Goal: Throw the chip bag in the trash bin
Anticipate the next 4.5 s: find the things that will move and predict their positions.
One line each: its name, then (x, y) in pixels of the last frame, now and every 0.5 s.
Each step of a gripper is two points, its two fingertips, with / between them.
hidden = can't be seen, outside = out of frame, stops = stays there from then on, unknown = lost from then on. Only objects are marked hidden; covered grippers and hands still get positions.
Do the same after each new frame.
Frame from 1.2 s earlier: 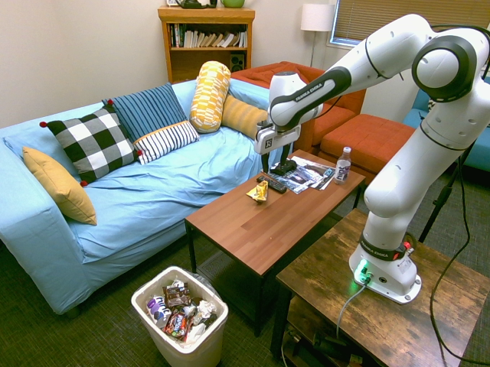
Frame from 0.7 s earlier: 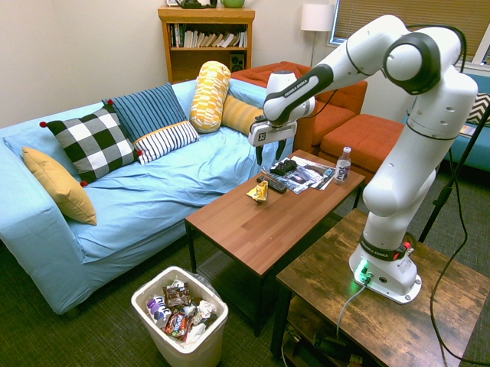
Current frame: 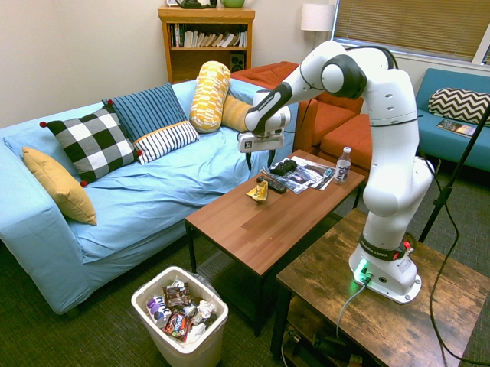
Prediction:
yellow chip bag: (259, 192) (259, 192) (259, 192) (259, 192) (256, 189) (251, 185) (244, 184) (215, 212) (187, 240) (172, 255)
robot gripper: (250, 170)/(269, 167) (254, 180)/(272, 177) (253, 187)/(271, 185) (254, 188)/(270, 186) (254, 185)/(265, 183) (250, 178)/(257, 177) (243, 176)/(246, 176) (213, 203)/(216, 202) (183, 230)/(186, 229) (167, 245)/(170, 243)

